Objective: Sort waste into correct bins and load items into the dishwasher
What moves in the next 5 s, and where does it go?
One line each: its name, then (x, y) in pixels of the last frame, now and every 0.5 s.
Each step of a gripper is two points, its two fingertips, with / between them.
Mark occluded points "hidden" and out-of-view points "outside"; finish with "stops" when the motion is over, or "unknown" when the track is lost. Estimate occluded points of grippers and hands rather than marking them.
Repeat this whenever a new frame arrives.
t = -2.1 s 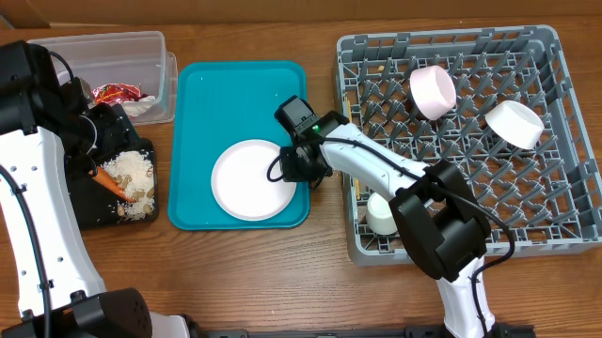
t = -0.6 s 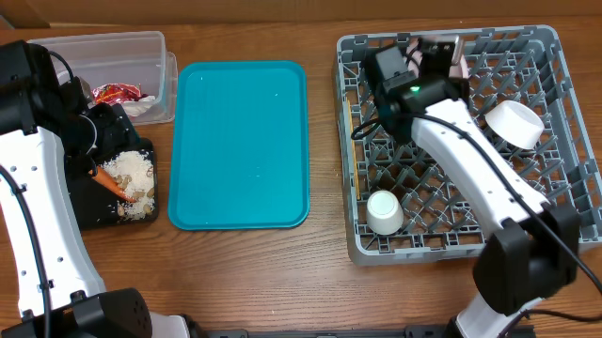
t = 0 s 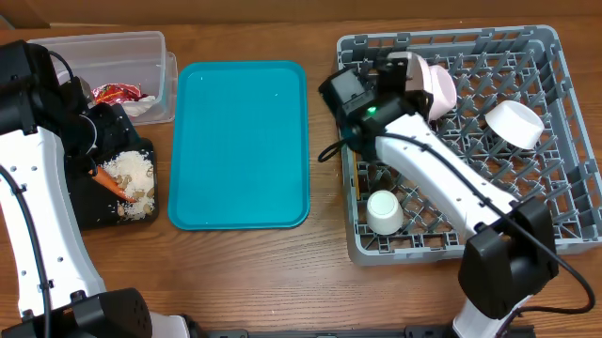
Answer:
pale pink plate: (410, 91) (408, 91) (409, 92) (398, 94) (390, 96) stops
robot's left gripper: (104, 160)/(139, 138) (104, 160)/(139, 138) (104, 160)/(139, 138) (104, 161)/(139, 138) (103, 161)/(141, 137) (142, 130)/(194, 119) (145, 173)/(199, 167) (143, 193)/(198, 188) (145, 213)/(200, 207) stops
robot's right gripper: (412, 102)/(433, 102) (407, 103)/(438, 104) (485, 82)/(486, 82) (417, 98)/(417, 98) (412, 98)/(420, 99) (424, 90)/(461, 94) (425, 131)/(468, 138) (442, 142)/(495, 146) (461, 171)/(518, 176) (460, 175)/(516, 181) (461, 179)/(518, 181)

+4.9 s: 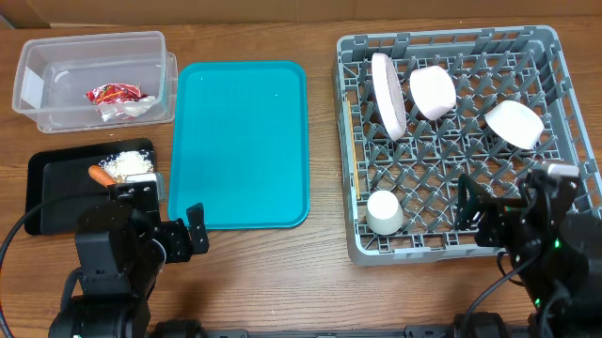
robot's left gripper: (145, 213)/(200, 207) (146, 214)/(201, 207) (146, 214)/(201, 207) (146, 214)/(201, 207) (146, 214)/(201, 207) (151, 212)/(205, 208) (161, 193)/(211, 192) (167, 199)/(216, 198) stops
robot's right gripper: (462, 178)/(519, 181) (444, 181)/(496, 176) (432, 190)/(482, 185) stops

